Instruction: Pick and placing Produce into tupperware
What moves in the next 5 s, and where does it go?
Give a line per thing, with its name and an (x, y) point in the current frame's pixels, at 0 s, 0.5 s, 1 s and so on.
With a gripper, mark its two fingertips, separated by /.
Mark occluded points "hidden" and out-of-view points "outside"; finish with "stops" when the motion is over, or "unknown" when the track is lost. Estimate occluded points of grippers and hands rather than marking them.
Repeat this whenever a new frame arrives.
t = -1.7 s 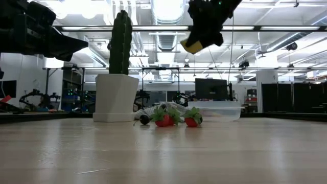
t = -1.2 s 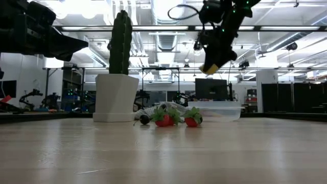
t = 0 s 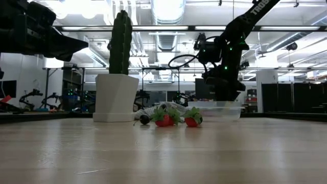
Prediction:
yellow fruit: (223, 107) (223, 108) (223, 109) (223, 110) (224, 111) (225, 112) (226, 112) stops
robot's right gripper: (220, 110)/(225, 110) (219, 112)/(224, 112) (219, 112)/(225, 112) (219, 112)/(225, 112) (217, 111)/(225, 111) (198, 68)/(205, 73) outside/(201, 8) outside/(200, 11) (201, 58)/(193, 64) (197, 92)/(191, 92) (194, 110)/(189, 107)

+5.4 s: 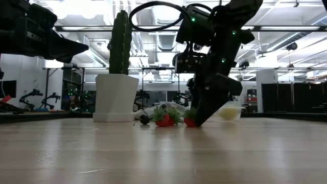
red strawberry: (191, 118) (191, 118) (191, 117) (191, 117) (191, 113) (188, 106) (187, 99) (191, 91) (197, 83) (204, 82) (208, 90)
robot's right gripper: (196, 124)/(191, 120) (191, 121)/(188, 117) (191, 121)/(187, 118) (191, 121)/(189, 119) (192, 121)/(190, 119) (189, 114)/(187, 113) (186, 100)/(184, 99) (189, 92)/(187, 90) (197, 86)/(197, 83) (203, 83)/(204, 81) (204, 92)/(205, 91)

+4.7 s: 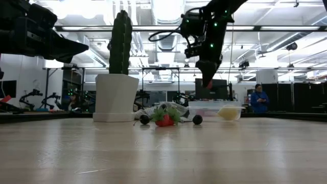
red strawberry: (207, 83) (208, 94) (210, 102) (209, 109) (206, 112) stops
robot's right gripper: (205, 86)/(207, 84) (205, 96)/(207, 95) (209, 107)/(210, 106) (208, 109)/(209, 108) (206, 107)/(208, 106) (205, 94)/(207, 94) (190, 43)/(190, 49) (188, 49)/(185, 55) (193, 97)/(191, 97) (196, 104)/(194, 102) (195, 109)/(193, 107)

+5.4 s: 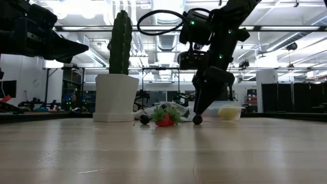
dark cherry: (198, 120) (198, 120) (197, 120) (197, 120) (196, 120) (191, 119) (187, 119) stops
robot's right gripper: (198, 114)/(195, 112) (196, 113)/(194, 111) (200, 126)/(197, 123) (199, 125)/(197, 123) (199, 124)/(198, 123) (194, 97)/(194, 97) (193, 92)/(193, 92) (185, 90)/(185, 91) (187, 109)/(187, 107) (186, 120)/(186, 118) (187, 121)/(187, 119)

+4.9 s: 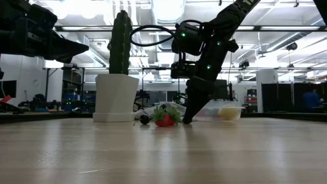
dark cherry: (187, 119) (185, 119) (183, 119) (181, 119) stops
robot's right gripper: (186, 120)/(186, 118) (188, 121)/(188, 120) (188, 121)/(188, 121) (190, 122)/(190, 121) (192, 122)/(192, 119) (183, 115)/(182, 112) (179, 114)/(178, 111) (179, 115)/(178, 113) (178, 117)/(177, 115) stops

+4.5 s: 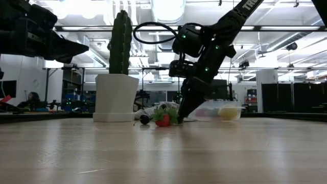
dark cherry: (179, 119) (179, 119) (179, 119) (179, 119) (180, 119) (180, 120) (185, 107) (191, 91) (197, 81) (201, 93) (205, 106)
robot's right gripper: (179, 118)/(178, 116) (178, 117)/(177, 116) (177, 131)/(177, 129) (177, 123)/(176, 122) (179, 124)/(178, 123) (179, 124)/(179, 123) (181, 118)/(181, 117) (181, 96)/(181, 96) (196, 83)/(197, 83) (200, 107)/(201, 107) (201, 112)/(202, 112)

